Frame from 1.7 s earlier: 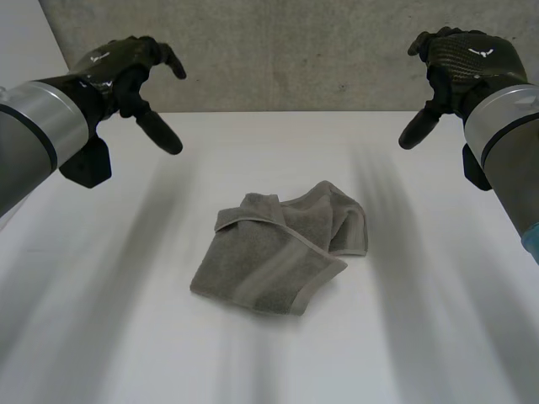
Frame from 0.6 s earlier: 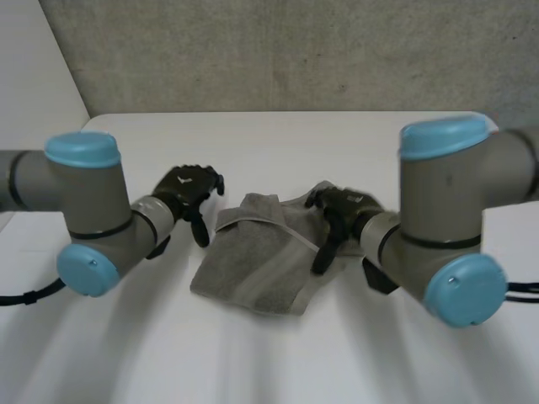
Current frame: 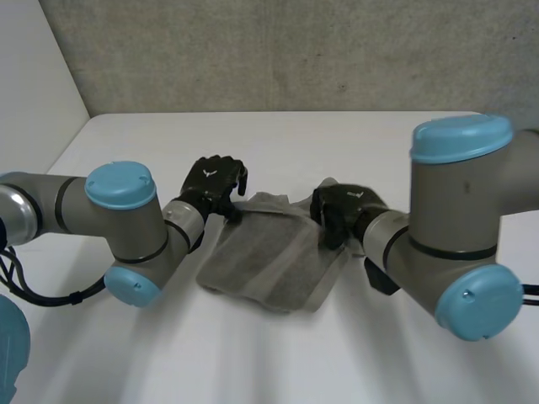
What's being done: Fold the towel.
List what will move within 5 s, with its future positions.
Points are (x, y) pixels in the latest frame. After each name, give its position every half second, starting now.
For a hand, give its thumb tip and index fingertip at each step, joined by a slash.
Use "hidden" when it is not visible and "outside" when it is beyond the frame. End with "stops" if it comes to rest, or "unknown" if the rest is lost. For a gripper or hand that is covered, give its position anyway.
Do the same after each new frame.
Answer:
gray towel: (279, 247) (266, 192) (253, 137) (240, 82) (233, 186) (236, 187) (259, 191) (267, 192) (275, 193) (279, 194) (282, 194)
left five-fingered robot hand: (237, 218)/(242, 194) (216, 157)/(222, 138) (194, 97)/(202, 82) (173, 36)/(183, 27) (184, 219)/(196, 189) (181, 240)/(198, 184) (174, 240)/(190, 190) (177, 229)/(189, 192) (180, 218)/(189, 194) (179, 209)/(186, 191) (176, 202)/(183, 185)
right five-fingered robot hand: (328, 243)/(317, 221) (327, 176)/(315, 153) (326, 108)/(313, 85) (324, 40)/(311, 17) (340, 205)/(326, 190) (393, 215)/(380, 197) (436, 214)/(425, 193) (441, 218)/(430, 197) (445, 221)/(436, 201) stops

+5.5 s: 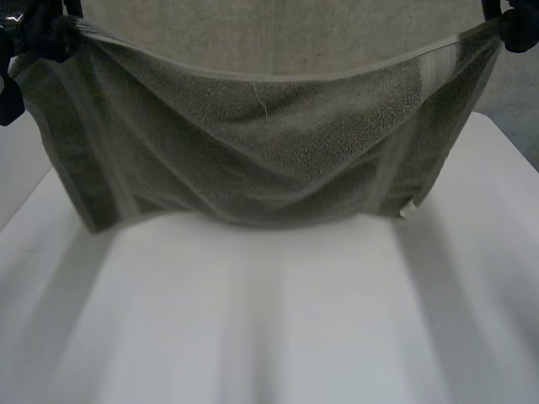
gray towel: (251, 135) (252, 113) (254, 122) (266, 206) (277, 215) (274, 222) (274, 222) (275, 223) (282, 228) (288, 233) (292, 236)
left five-fingered robot hand: (71, 40)/(78, 19) (92, 48)/(100, 28) (113, 94)/(122, 76) (125, 200)/(134, 186) (141, 185)/(149, 169) (156, 186)/(168, 156) (148, 185)/(162, 127) (151, 208)/(154, 148) (149, 209)/(151, 149) (148, 209)/(147, 150) (160, 216)/(161, 157)
right five-fingered robot hand: (504, 29)/(492, 17) (447, 45)/(431, 24) (411, 89)/(392, 64) (451, 171)/(435, 158) (452, 166)/(440, 152) (419, 182)/(403, 151) (427, 203)/(401, 138) (417, 259)/(396, 210) (348, 248)/(331, 210) (280, 236)/(266, 210) (308, 256)/(288, 215)

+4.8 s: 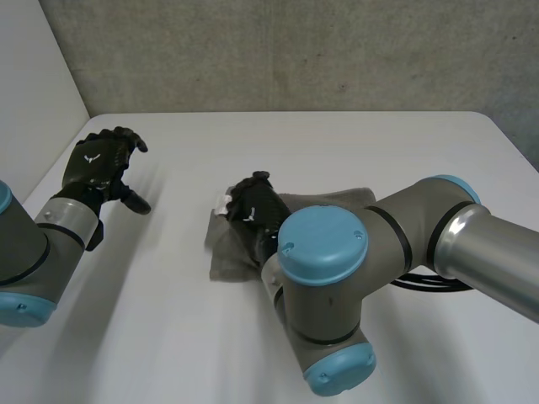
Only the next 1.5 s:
gray towel: (292, 236) (297, 236) (304, 238) (261, 242)
left five-fingered robot hand: (147, 210)/(145, 151) (177, 224)/(181, 163) (189, 214)/(195, 150) (192, 161)/(190, 91)
right five-fingered robot hand: (239, 229)/(227, 210) (383, 275)/(357, 216) (376, 255)/(353, 214) (251, 312)/(205, 250)

